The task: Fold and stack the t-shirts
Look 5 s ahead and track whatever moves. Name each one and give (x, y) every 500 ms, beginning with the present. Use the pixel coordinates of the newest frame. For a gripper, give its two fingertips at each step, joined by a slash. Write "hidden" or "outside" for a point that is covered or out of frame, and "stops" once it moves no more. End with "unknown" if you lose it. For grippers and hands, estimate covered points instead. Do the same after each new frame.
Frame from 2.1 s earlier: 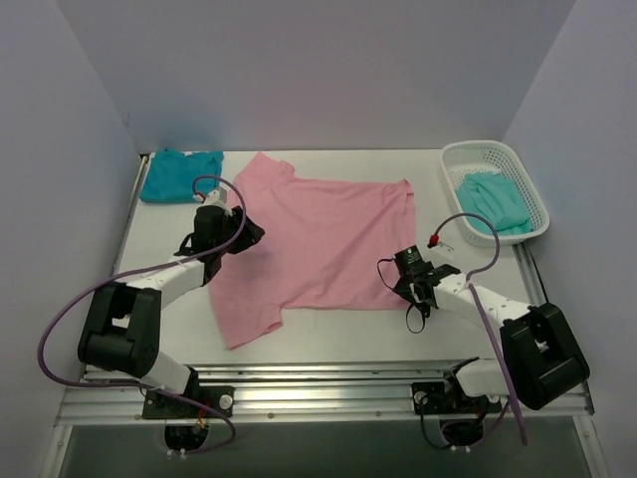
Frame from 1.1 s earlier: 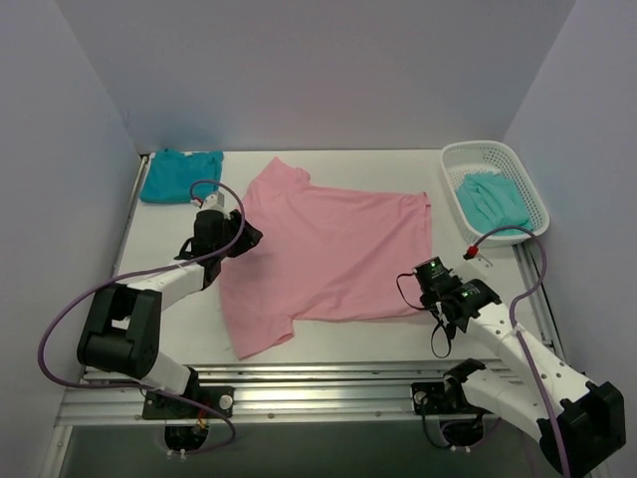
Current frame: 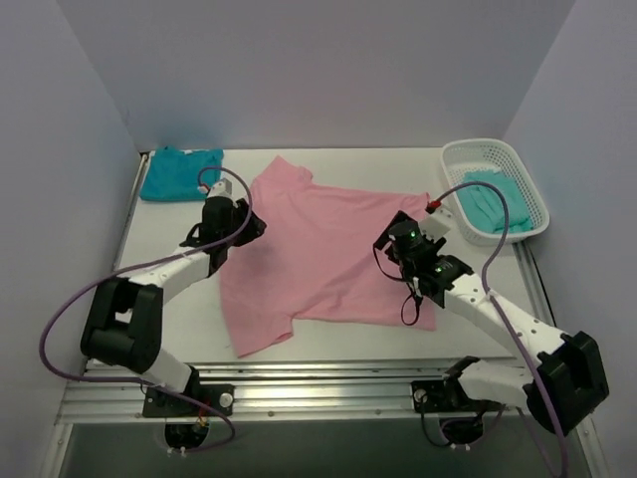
pink t-shirt: (320, 256) (320, 256) (324, 250) (327, 245) (327, 243) (326, 243) stops
robot's left gripper: (253, 231)/(265, 225) (268, 203)/(278, 198) (267, 194)/(277, 189) (265, 201)/(275, 195) (259, 195)/(270, 189) (259, 190)/(269, 183) (248, 190)/(260, 183) (233, 214)/(249, 207) (227, 296)/(243, 286) (246, 301)/(260, 292) (249, 297)/(263, 288)
robot's right gripper: (384, 238)/(404, 251) (393, 199)/(409, 212) (392, 184)/(406, 197) (389, 168)/(402, 180) (393, 184)/(407, 196) (399, 146)/(417, 161) (392, 175)/(414, 189) (403, 214)/(425, 230) (435, 266)/(455, 293) (443, 282)/(459, 310) (424, 271)/(438, 296)

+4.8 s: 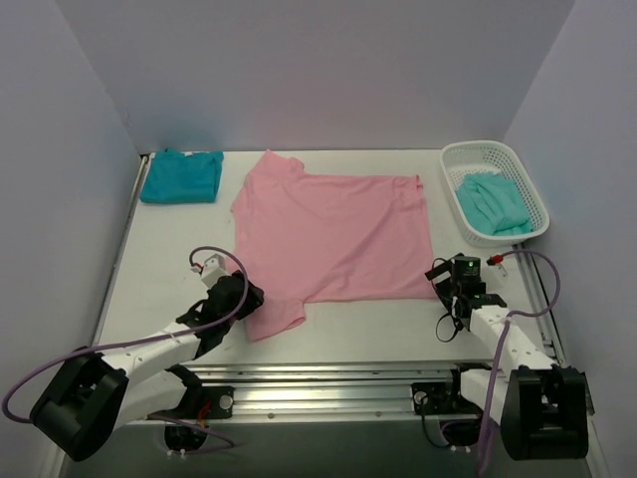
pink t-shirt: (322, 240) (322, 240) (322, 240) (322, 240) (322, 240) (325, 241) (325, 242) (329, 239) (331, 231) (333, 225) (333, 222)
robot's left gripper: (248, 300)/(263, 290) (250, 298)/(264, 289) (256, 302)/(269, 295) (236, 304)/(256, 294) (245, 342)/(265, 335) (268, 333)/(284, 326) (264, 335)/(264, 335) (259, 296)/(259, 296) (248, 260)/(248, 260) (262, 234)/(262, 234) (261, 223)/(261, 223)
robot's right gripper: (430, 275)/(445, 300) (419, 268)/(431, 290) (426, 288)/(426, 288) (426, 288)/(426, 288) (428, 288)/(428, 288) (433, 290)/(433, 290) (434, 289)/(434, 289) (439, 272)/(439, 272) (439, 256)/(439, 256) (433, 243)/(433, 243) (431, 219)/(431, 219)

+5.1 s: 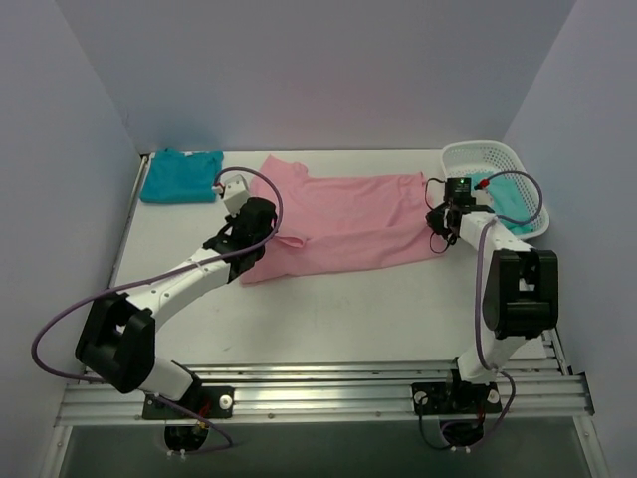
robot's left gripper: (261, 221)/(261, 221) (268, 213)/(268, 213) (266, 212)/(273, 209) (250, 214)/(277, 202) (250, 227)/(280, 214) (260, 252)/(288, 242) (259, 257)/(287, 245) (254, 261)/(280, 248) (251, 264)/(278, 250) (250, 264)/(277, 251) (234, 278)/(261, 263)
robot's right gripper: (430, 222)/(430, 222) (421, 223)/(421, 223) (425, 223)/(428, 227) (426, 213)/(440, 231) (421, 218)/(433, 231) (415, 245)/(415, 245) (429, 255)/(429, 255) (446, 268)/(446, 268) (440, 233)/(440, 233) (414, 239)/(414, 239) (436, 270)/(436, 270)

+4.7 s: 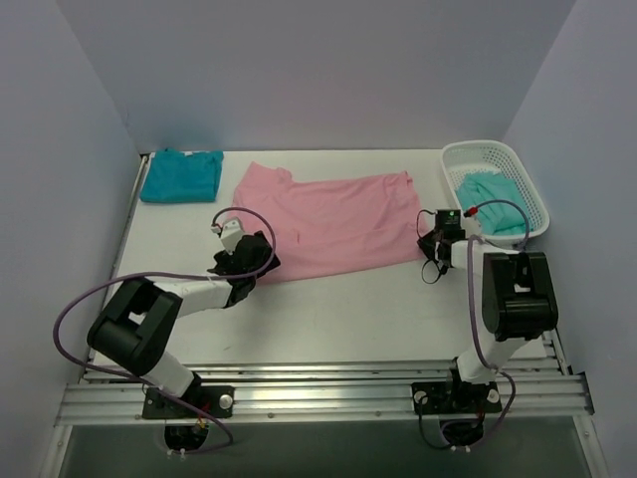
pink t-shirt: (324, 225) (340, 242) stops
robot's left gripper: (245, 269)/(271, 255) (228, 285)/(255, 268) (228, 258)/(258, 242) (221, 161)/(248, 151) (257, 179)/(278, 172) (267, 178)/(288, 172) (277, 180)/(297, 176) (283, 183)/(284, 183) (279, 183)/(280, 182) (272, 183)/(273, 183) (267, 185)/(267, 185)
robot's right gripper: (422, 246)/(422, 246) (443, 290)/(443, 290) (465, 232)/(482, 263) (448, 216)/(470, 241) (453, 210)/(477, 233) (453, 209)/(478, 232) (450, 207)/(475, 229) (421, 214)/(445, 233) (402, 193)/(426, 210) (405, 184)/(429, 200) (404, 183)/(427, 198)

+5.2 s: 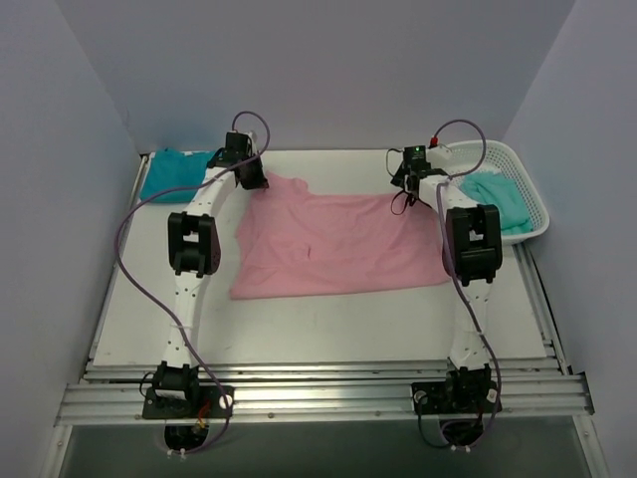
pink t-shirt: (337, 241) (337, 241) (337, 241) (337, 240) (337, 240) (336, 244) (336, 252) (338, 260) stops
robot's left gripper: (267, 186)/(267, 186) (266, 187)/(266, 187) (265, 188)/(265, 188) (264, 188)/(264, 188) (265, 177)/(266, 177) (260, 184)/(260, 184) (248, 207)/(248, 207) (258, 230)/(258, 230) (232, 234)/(264, 231) (232, 199)/(265, 194) (226, 207)/(257, 200)
robot's right gripper: (404, 184)/(426, 198) (417, 190)/(422, 193) (420, 192)/(420, 192) (421, 191)/(421, 191) (422, 182)/(422, 182) (431, 198)/(431, 198) (433, 218)/(433, 218) (428, 229)/(444, 241) (428, 225)/(453, 245) (385, 176)/(412, 194) (319, 193)/(345, 202)

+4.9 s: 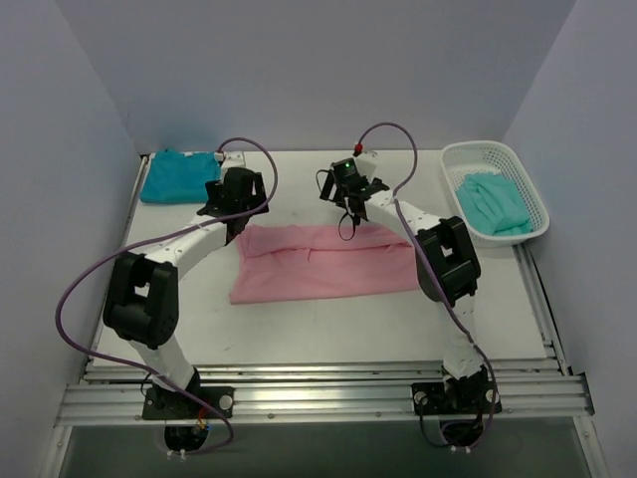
robot's right gripper: (328, 193)/(354, 202) (288, 204)/(315, 209) (279, 231)/(304, 234) (272, 235)/(296, 237) (278, 231)/(281, 231) (281, 233)/(281, 233) (289, 251)/(289, 251) (289, 258)/(290, 258) (281, 241)/(313, 241) (287, 234)/(315, 235) (283, 247)/(309, 246)

